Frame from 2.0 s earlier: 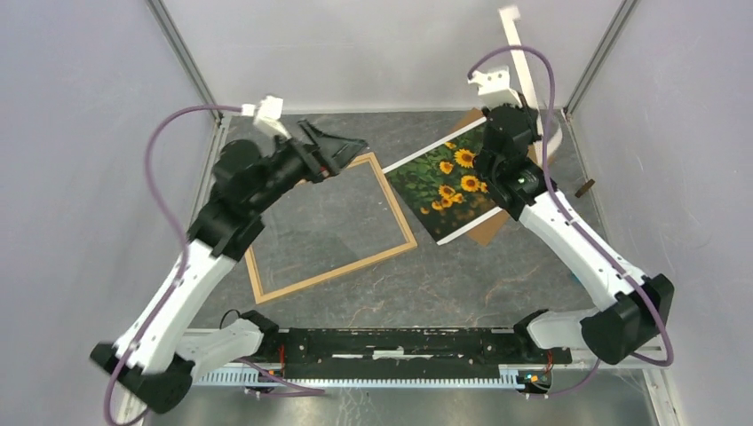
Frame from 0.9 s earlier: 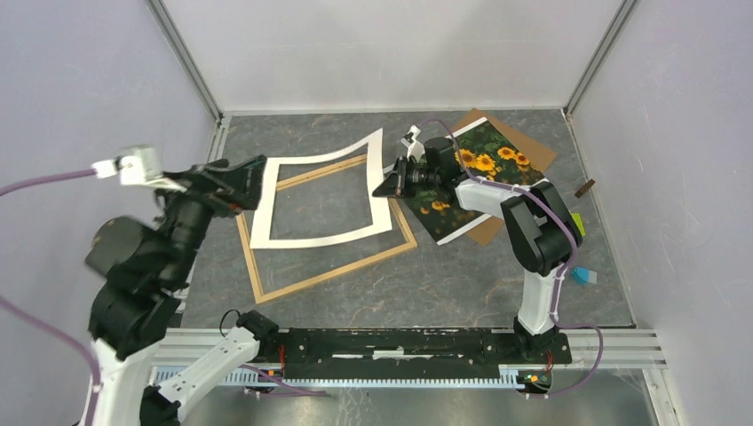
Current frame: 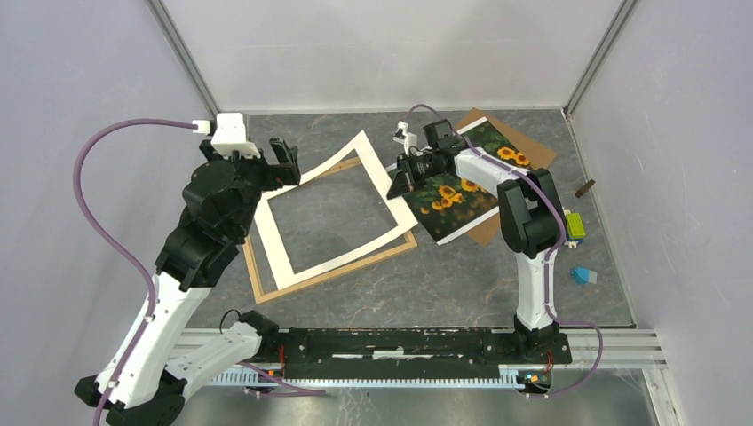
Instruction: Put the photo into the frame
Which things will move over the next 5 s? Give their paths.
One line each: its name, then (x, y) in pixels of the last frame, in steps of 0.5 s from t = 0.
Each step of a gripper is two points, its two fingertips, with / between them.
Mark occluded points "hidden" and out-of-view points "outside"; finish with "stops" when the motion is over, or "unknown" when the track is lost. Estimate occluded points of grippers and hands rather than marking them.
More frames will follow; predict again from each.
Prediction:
white mat board: (333, 213) (325, 220) (331, 202) (333, 204) (333, 204) (335, 209) (342, 189) (343, 187) (342, 193) (337, 202) (330, 214)
robot's left gripper: (251, 147)/(294, 146) (248, 165)/(289, 158) (259, 254)/(287, 231) (267, 283)/(285, 255) (268, 273)/(285, 245) (254, 229)/(277, 203) (358, 236)/(383, 229) (386, 236)/(404, 232) (382, 237)/(405, 230) (342, 187)/(373, 189) (323, 193)/(357, 196)
robot's right gripper: (388, 197)/(388, 197) (379, 204)/(379, 204) (385, 193)/(385, 193) (389, 197)/(389, 197) (388, 196)/(388, 196) (388, 205)/(388, 205) (398, 171)/(398, 171) (396, 178)/(396, 178) (397, 181)/(397, 181) (398, 193)/(398, 193) (380, 203)/(380, 203)

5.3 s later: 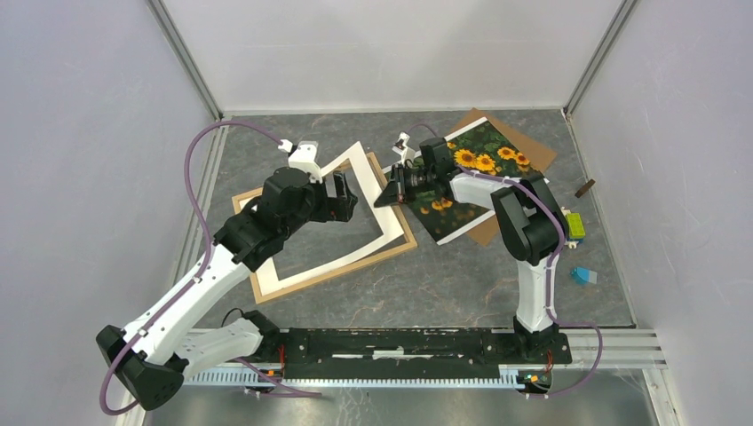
robot's left gripper: (321, 195)/(355, 197) (317, 199)/(351, 203) (315, 214)/(345, 218) (318, 219)/(344, 222) (310, 226)/(335, 230) (310, 229)/(337, 232) (312, 229)/(339, 232) (314, 213)/(346, 209) (317, 168)/(346, 159) (325, 154)/(352, 149) (328, 165)/(355, 159)
robot's right gripper: (376, 205)/(376, 205) (374, 202)/(386, 202) (440, 189)/(471, 180) (366, 193)/(386, 189) (328, 152)/(341, 153) (329, 162)/(342, 164) (334, 168)/(348, 168) (351, 168)/(371, 165) (395, 159)/(410, 154) (389, 171)/(396, 170) (387, 172)/(392, 171)

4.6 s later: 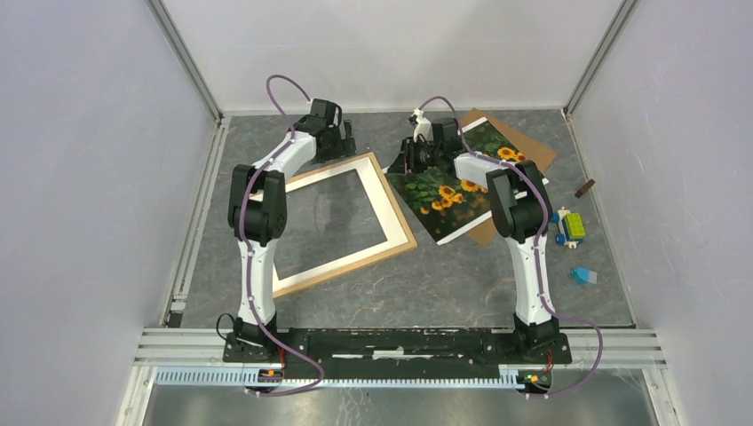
robot's left gripper: (326, 160)/(353, 155) (329, 164)/(356, 159) (330, 172)/(356, 166) (333, 171)/(360, 164) (401, 154)/(425, 147) (411, 158)/(435, 154) (409, 173)/(432, 163) (408, 173)/(430, 161) (407, 173)/(427, 160) (402, 172)/(422, 159) (397, 171)/(418, 159)
robot's right gripper: (389, 171)/(394, 170) (387, 172)/(392, 172) (387, 172)/(391, 171) (386, 174)/(394, 173) (448, 145)/(469, 143) (461, 187)/(480, 191) (450, 227)/(463, 240) (449, 224)/(456, 239) (454, 212)/(456, 223) (473, 198)/(474, 208) (485, 190)/(486, 194)

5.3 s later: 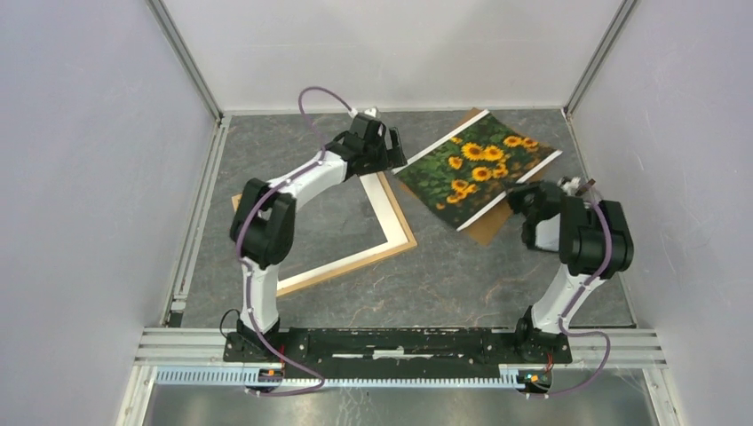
sunflower photo: (476, 168) (421, 176) (374, 187) (378, 219) (349, 220) (336, 223) (335, 224) (336, 218) (333, 210) (327, 216) (329, 230)
robot's left gripper: (379, 168)/(406, 162) (242, 138)/(270, 133) (193, 172)/(219, 171) (240, 173)/(272, 170) (241, 176)/(274, 175) (239, 178)/(273, 178) (238, 178)/(272, 178) (238, 178)/(272, 178) (238, 179)/(272, 178) stops
robot's right gripper: (503, 182)/(503, 182) (513, 69)/(513, 69) (373, 202)/(373, 202) (375, 234)/(375, 234) (344, 240)/(344, 240) (333, 238)/(333, 238) (338, 230)/(338, 230) (336, 222)/(336, 222) (322, 199)/(322, 199) (319, 223)/(319, 223) (333, 252)/(333, 252)

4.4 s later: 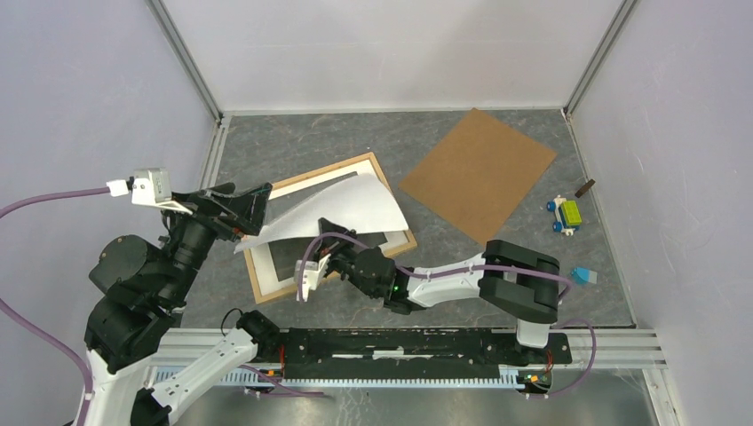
sunflower photo: (327, 214) (329, 229) (326, 235) (325, 230) (325, 228) (324, 229) (324, 229) (324, 228) (324, 223) (324, 217) (322, 216)
robot's left gripper: (236, 180)/(270, 180) (234, 182)/(268, 182) (233, 184)/(267, 184) (240, 185)/(274, 186) (243, 183)/(277, 185) (250, 182)/(284, 185) (252, 183)/(286, 186) (258, 184)/(291, 188) stops
robot's right gripper: (319, 219)/(319, 219) (332, 250)/(332, 250) (325, 259)/(325, 259) (326, 255)/(326, 255) (324, 254)/(324, 254) (323, 260)/(323, 260) (325, 254)/(325, 253) (333, 244)/(327, 227) (336, 249)/(343, 219) (348, 236)/(373, 217) (360, 252)/(364, 225)

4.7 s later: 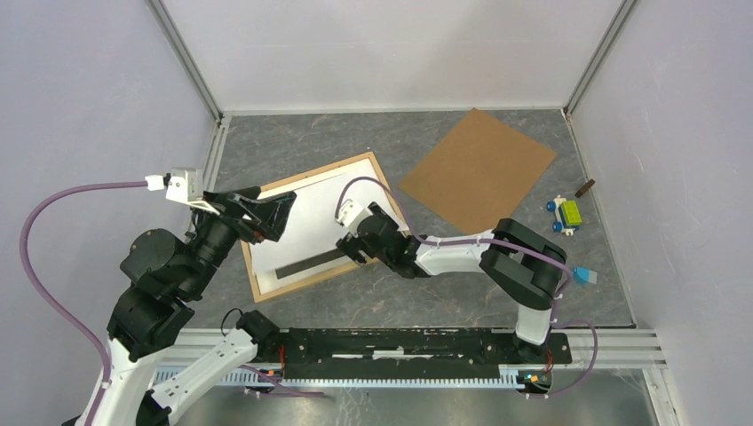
robot's left gripper: (263, 185)/(295, 190) (263, 185)/(296, 190) (261, 185)/(294, 190) (260, 186)/(292, 191) (262, 185)/(294, 190) (262, 185)/(294, 190) (262, 186)/(294, 191) (268, 184)/(300, 190) (346, 172)/(376, 172) (411, 153)/(438, 150) (407, 163)/(434, 160)
robot's right gripper: (353, 246)/(374, 222) (357, 243)/(355, 227) (331, 228)/(330, 228) (345, 227)/(344, 227) (341, 234)/(339, 231) (344, 249)/(330, 229) (337, 261)/(321, 235) (357, 245)/(368, 213) (452, 172)/(480, 175) (490, 179)/(515, 190) (502, 192)/(526, 206)

